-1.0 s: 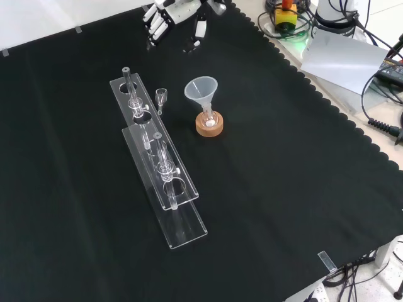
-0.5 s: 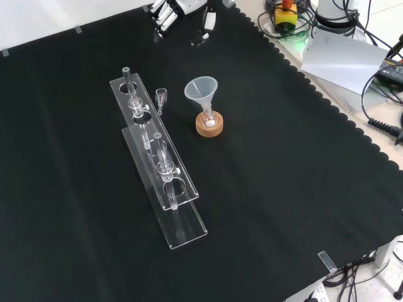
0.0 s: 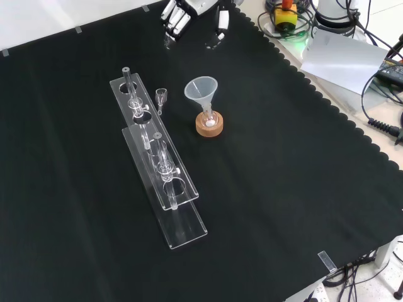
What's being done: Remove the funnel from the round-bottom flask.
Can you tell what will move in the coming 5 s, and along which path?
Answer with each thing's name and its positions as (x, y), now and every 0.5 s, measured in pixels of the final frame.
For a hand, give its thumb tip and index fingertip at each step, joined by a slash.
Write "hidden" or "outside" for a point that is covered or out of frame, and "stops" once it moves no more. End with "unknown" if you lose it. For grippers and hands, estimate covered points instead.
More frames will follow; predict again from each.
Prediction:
translucent plastic funnel: (202, 94) (202, 94) (202, 94) (202, 94) (202, 94) (202, 94) (202, 94) (203, 94) (204, 93) (204, 88) (204, 75)
white five-fingered robot hand: (208, 47)/(167, 47) (219, 56)/(171, 60) (223, 67)/(172, 79) (224, 77)/(175, 94) (224, 80)/(176, 99) (224, 84)/(178, 104) (224, 86)/(180, 108) (224, 86)/(182, 107) (225, 85)/(184, 106) (225, 80)/(184, 101) (225, 69)/(182, 88)

